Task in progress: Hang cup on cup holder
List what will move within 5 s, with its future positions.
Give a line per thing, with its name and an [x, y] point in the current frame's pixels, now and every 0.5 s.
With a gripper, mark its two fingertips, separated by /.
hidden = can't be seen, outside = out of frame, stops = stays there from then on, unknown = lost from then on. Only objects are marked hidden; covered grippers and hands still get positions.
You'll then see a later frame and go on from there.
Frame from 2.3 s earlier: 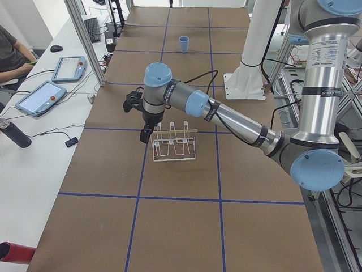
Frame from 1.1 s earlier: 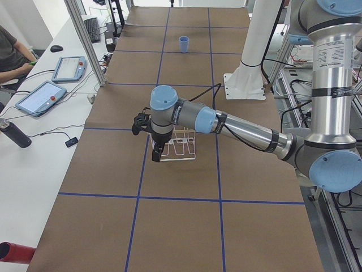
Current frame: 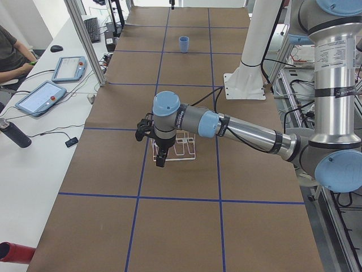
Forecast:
light blue cup: [184, 44] [184, 44] [184, 44] [184, 44] [184, 44] [183, 43] [181, 42] [177, 44] [173, 46] [175, 47] [178, 48]
robot's left gripper: [162, 165]/[167, 148] [163, 171]/[168, 153] [162, 172]/[167, 154] [163, 170]/[168, 151] [164, 167]/[169, 149] [164, 166]/[169, 148] [163, 157]/[169, 139] [159, 134]/[166, 117] [148, 120]/[158, 104] [146, 100]/[153, 84] [149, 85]/[155, 69]
robot's right gripper: [171, 9]/[169, 4] [172, 20]/[168, 15] [176, 31]/[172, 26] [180, 37]/[176, 32] [181, 40]/[178, 35] [180, 39]/[180, 38] [178, 36]/[178, 36] [172, 36]/[172, 36] [172, 41]/[172, 41] [173, 43]/[173, 43] [177, 47]/[177, 47]

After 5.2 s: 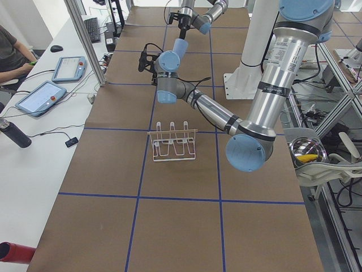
light blue cup: [179, 48] [178, 43] [177, 38] [179, 35] [182, 32] [185, 30] [185, 30] [186, 29] [187, 29] [187, 29] [178, 34]
robot's left gripper: [153, 79]/[157, 63] [164, 68]/[161, 51] [171, 63]/[166, 48] [175, 58]/[170, 43] [177, 48]/[170, 34] [182, 46]/[175, 32] [186, 43]/[179, 30] [186, 42]/[179, 29] stops
robot's right gripper: [179, 47]/[178, 47] [179, 43]/[179, 44] [178, 40]/[178, 40] [180, 37]/[180, 37] [186, 35]/[186, 36] [185, 34]/[185, 35] [184, 35]/[184, 36] [186, 34]/[187, 35] [187, 34]/[187, 35] [185, 30]/[188, 38] [179, 19]/[183, 35]

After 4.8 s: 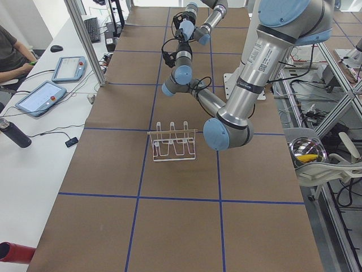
light blue cup: [187, 29] [168, 39] [150, 49] [138, 63] [144, 86] [150, 105] [153, 115] [154, 118] [155, 118] [156, 120] [158, 123]
robot's left gripper: [186, 40]/[181, 29] [174, 41]/[170, 30] [151, 46]/[150, 32] [135, 66]/[135, 53] [140, 86]/[142, 75] [148, 108]/[148, 98] [150, 117]/[150, 107] [152, 116]/[152, 107] [153, 117]/[153, 108] [151, 121]/[152, 112] [154, 124]/[154, 114]
robot's right gripper: [183, 25]/[187, 38] [174, 18]/[176, 33] [162, 28]/[161, 37] [150, 26]/[149, 26] [150, 16]/[148, 12] [159, 11]/[157, 7] [164, 10]/[162, 6] stops

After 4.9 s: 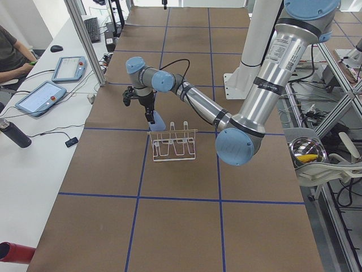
light blue cup: [157, 122] [159, 124] [159, 127] [159, 129] [159, 130] [159, 130] [159, 130] hidden hidden hidden hidden
robot's left gripper: [153, 123]/[154, 114] [155, 125]/[156, 116] [155, 126]/[156, 115] [152, 120]/[153, 107] [136, 128]/[142, 114] [129, 161]/[137, 144] [136, 169]/[143, 151] [145, 169]/[150, 150] [149, 172]/[155, 153] [150, 161]/[156, 143] [159, 167]/[165, 149]
robot's right gripper: [164, 9]/[162, 4] [164, 9]/[161, 5] [164, 9]/[161, 5] [163, 9]/[161, 4] [162, 5]/[160, 1] [165, 3]/outside [174, 3]/outside [176, 3]/outside [176, 4]/outside [177, 5]/[176, 0] [180, 6]/[180, 1]

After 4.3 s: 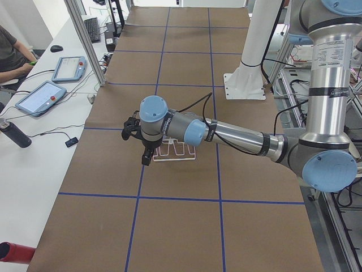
robot's left gripper: [148, 162]/[155, 144] [157, 165]/[163, 147] [159, 173]/[164, 154] [160, 175]/[165, 156] [158, 177]/[163, 158] [155, 173]/[160, 154] [155, 173]/[160, 154] [155, 173]/[160, 155] [163, 186]/[166, 166] [163, 188]/[166, 168] [159, 194]/[164, 175]

